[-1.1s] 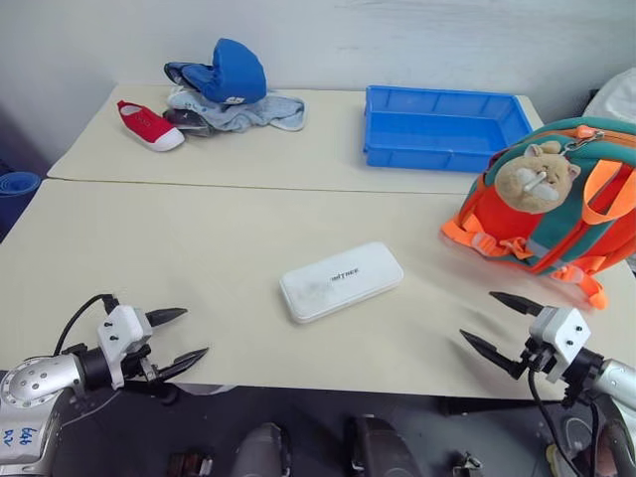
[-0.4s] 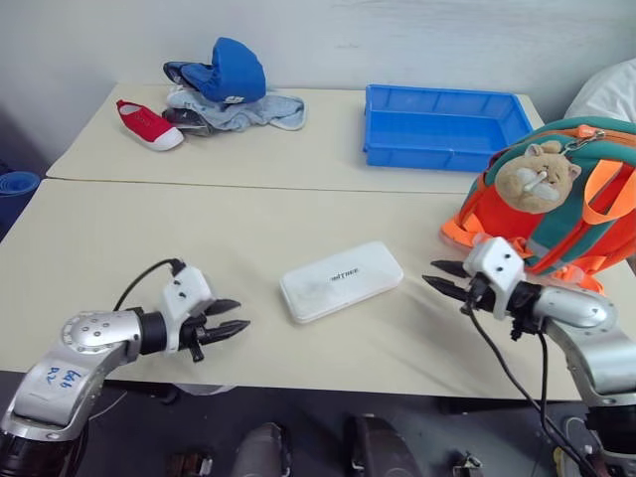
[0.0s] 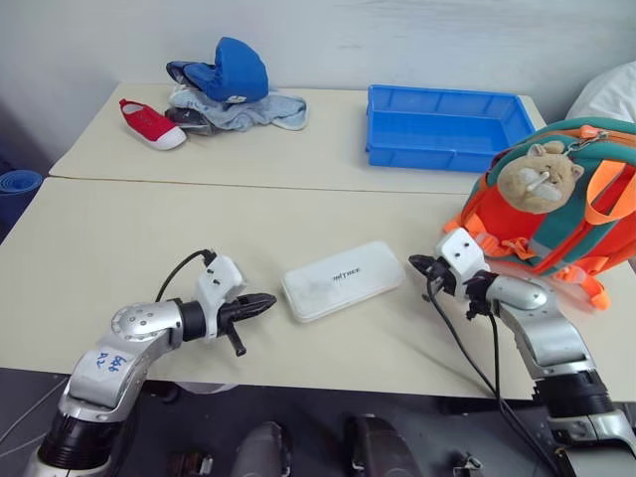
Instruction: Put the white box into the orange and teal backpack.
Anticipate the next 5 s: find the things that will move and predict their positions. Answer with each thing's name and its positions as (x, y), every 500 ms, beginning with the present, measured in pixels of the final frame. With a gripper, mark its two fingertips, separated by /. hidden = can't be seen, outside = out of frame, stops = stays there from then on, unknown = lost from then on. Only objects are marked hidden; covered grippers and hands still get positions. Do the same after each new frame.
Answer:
white box: (342, 281) (342, 282) (345, 308) (347, 318) (349, 319) (352, 318) (347, 303) (338, 272) (338, 266) (315, 246) (269, 202)
orange and teal backpack: (563, 201) (563, 201) (563, 201) (563, 201) (563, 201) (563, 201) (563, 201) (563, 201) (561, 204) (537, 224) (485, 263)
tan plush keychain: (536, 179) (536, 179) (536, 179) (536, 179) (536, 179) (536, 179) (536, 179) (536, 179) (528, 179) (484, 200) (404, 252)
left gripper: (272, 296)/(276, 300) (282, 293)/(284, 297) (280, 295)/(281, 299) (274, 307)/(279, 313) (287, 306)/(293, 302) (311, 315)/(321, 302) (309, 301)/(316, 293) (293, 273)/(297, 273) (287, 264)/(291, 273) (266, 249)/(271, 257) (224, 214)/(229, 220)
right gripper: (410, 257)/(408, 260) (399, 266)/(399, 270) (411, 317)/(409, 321) (422, 332)/(420, 335) (424, 325)/(423, 329) (416, 312)/(415, 316) (435, 317)/(430, 323) (526, 299)/(514, 309) (562, 251)/(548, 262) (506, 243)/(482, 269) (442, 310)/(426, 335)

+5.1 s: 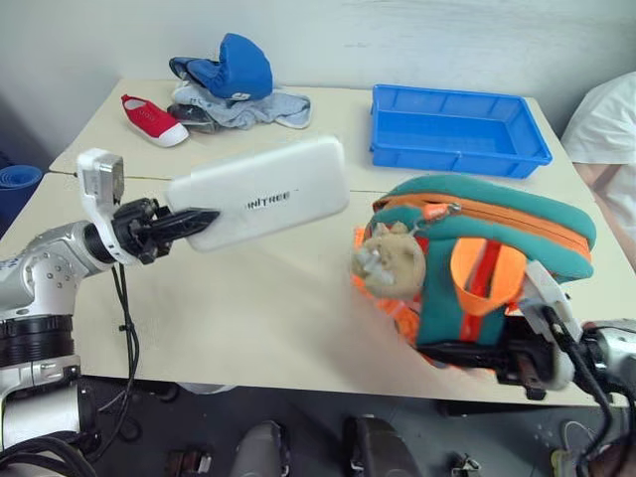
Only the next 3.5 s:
white box: (259, 194) (322, 212) (393, 232) hidden hidden hidden hidden hidden
orange and teal backpack: (474, 271) (479, 280) (481, 268) (475, 258) (467, 248) stops
tan plush keychain: (389, 262) (432, 300) (444, 290) (429, 270) (409, 249) (403, 240) (371, 220) (333, 196)
left gripper: (216, 207)/(221, 213) (265, 223)/(271, 232) (348, 220)/(349, 240) (365, 214)/(360, 249) (364, 209)/(354, 258) (379, 198)/(377, 263) (361, 189)/(360, 235) (325, 183)/(325, 198)
right gripper: (429, 323)/(415, 348) (458, 325)/(449, 345) (464, 313)/(455, 331) (451, 298)/(440, 315) (434, 281)/(420, 297) (423, 281)/(408, 298) (432, 282)/(417, 298) (445, 281)/(431, 297)

